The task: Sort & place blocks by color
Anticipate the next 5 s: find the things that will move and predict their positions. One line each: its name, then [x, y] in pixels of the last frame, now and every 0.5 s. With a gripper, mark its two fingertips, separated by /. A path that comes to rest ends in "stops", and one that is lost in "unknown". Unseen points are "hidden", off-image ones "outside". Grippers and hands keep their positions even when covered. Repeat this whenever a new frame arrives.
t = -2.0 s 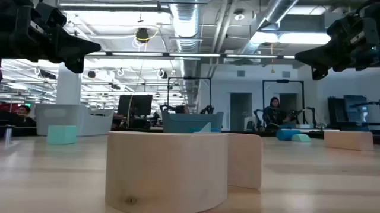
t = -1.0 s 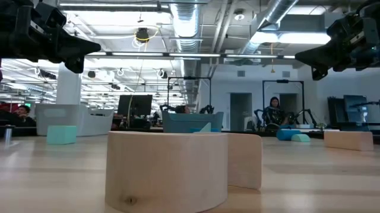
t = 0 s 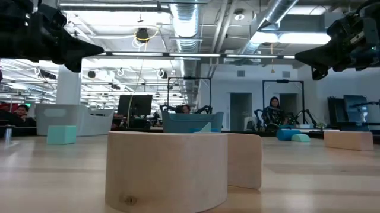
robot's left gripper: [103, 53]/[103, 53] [105, 57]/[105, 57] [101, 61]/[101, 61] [106, 68]/[106, 68] [108, 48]/[108, 48] [106, 56]/[107, 52] [107, 51]/[109, 42] [104, 48]/[107, 39] [116, 46]/[118, 38] [132, 61]/[136, 53] [129, 74]/[133, 66]
robot's right gripper: [296, 58]/[295, 59] [296, 58]/[295, 59] [295, 59]/[294, 60] [294, 48]/[293, 49] [291, 56]/[290, 61] [282, 54]/[282, 60] [261, 41]/[262, 47] [230, 43]/[232, 48] [246, 40]/[253, 52] [286, 86]/[295, 89] [291, 124]/[290, 120]

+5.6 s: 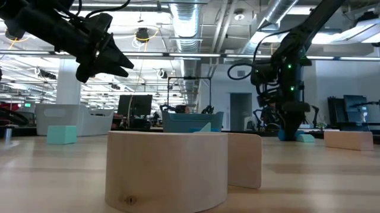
blue cylinder block: [291, 135] [254, 88] [218, 41] [208, 19] [207, 10] [201, 4] [191, 4] [189, 6] [188, 10] [188, 13] [189, 7]
robot's left gripper: [128, 74]/[133, 67] [131, 70]/[135, 63] [148, 38]/[151, 23] [182, 34]/[182, 5] [191, 16]/outside [191, 9]/outside [191, 3]/outside [190, 19]/outside [188, 29]/[192, 8] [188, 29]/[191, 5] [181, 24]/[184, 1]
robot's right gripper: [289, 142]/[286, 140] [260, 117]/[263, 119] [204, 31]/[205, 42] [201, 11]/[202, 22] outside/[202, 11] outside/[200, 7] outside outside/[184, 3] outside/[184, 10] outside/[184, 11] outside/[184, 7]

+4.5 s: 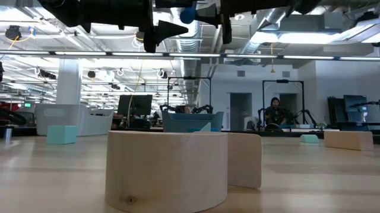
blue cylinder block: [188, 13] [189, 7] [189, 9] [189, 8] [188, 8] [192, 8] [193, 11] [193, 14] [193, 17] [195, 16] [201, 8]
robot's left gripper: [188, 29]/[191, 5] [181, 24]/[184, 1] [184, 27]/[186, 6] [185, 23]/[186, 3] [186, 16]/[186, 4] [185, 15]/[186, 11] [184, 26]/[186, 8] [180, 41]/[186, 22] [179, 44]/[186, 26] [173, 37]/[179, 19] [168, 30]/[172, 11]
robot's right gripper: outside/[184, 11] outside/[184, 7] outside/[184, 7] outside/[184, 6] outside/[183, 6] outside/[184, 6] outside/[184, 7] [183, 7]/[186, 20] [182, 7]/[185, 20] [185, 7]/[188, 20] outside/[190, 12]

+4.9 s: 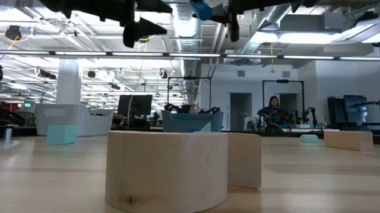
blue cylinder block: [201, 9] [200, 1] [200, 2] [200, 1] [199, 4] [188, 25] [137, 51] [100, 76] [85, 92] [83, 97] hidden
robot's left gripper: [167, 30]/[171, 12] [183, 25]/outside [187, 23]/[189, 1] [215, 5]/outside [215, 1]/outside [204, 44]/[206, 37] [136, 77]/[139, 75] [94, 91]/[98, 90] [77, 110]/[83, 110] [74, 116]/[80, 117] [74, 119]/[80, 120]
robot's right gripper: outside/[192, 13] outside/[189, 3] outside/[189, 1] outside outside [198, 7]/[203, 24] [241, 34]/[248, 45] [255, 45]/[263, 57] [256, 46]/[263, 58] [258, 45]/[265, 58] [259, 46]/[267, 58]

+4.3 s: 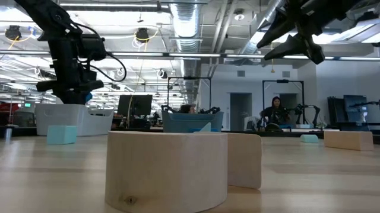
robot's left gripper: [75, 114]/[80, 114] [75, 119]/[81, 119] [72, 119]/[79, 119] [70, 118]/[82, 119] [105, 91]/[115, 88] [136, 65]/[144, 58] [155, 50]/[162, 39] [156, 36]/[161, 24] [135, 30]/[134, 16] [121, 36]/[116, 21] [126, 32]/[124, 18]
robot's right gripper: [256, 47]/[264, 59] [258, 45]/[266, 57] [262, 47]/[269, 60] [268, 52]/[275, 65] [278, 63]/[285, 74] [287, 87]/[293, 94] [280, 92]/[286, 99] [249, 67]/[254, 77] [214, 68]/[221, 79] [173, 55]/[183, 68] [184, 60]/[194, 72]

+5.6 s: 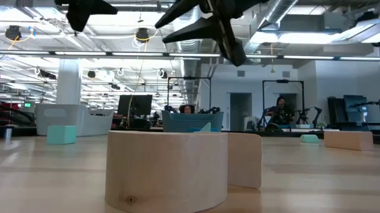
blue rectangular block: [204, 134] [204, 134] [204, 134] [204, 134] [204, 134] [195, 122] [183, 85] [177, 62] [177, 62] [176, 64] [135, 77]
robot's left gripper: [117, 11]/outside [90, 49]/[86, 32] [100, 47]/[93, 32] [115, 46]/[115, 30] [126, 61]/[133, 47] [128, 74]/[140, 57] [154, 77]/[164, 51] [168, 71]/[175, 44] [173, 70]/[179, 52] [173, 69]/[176, 60] [132, 80]/[136, 74]
robot's right gripper: [155, 28]/[163, 43] [179, 68]/[188, 76] [194, 95]/[200, 97] [208, 106]/[201, 103] [216, 144]/[205, 139] [201, 127]/[200, 126] [184, 81]/[186, 81] [181, 70]/[184, 70] [180, 69]/[184, 69] [180, 66]/[186, 67] [207, 53]/[217, 61]

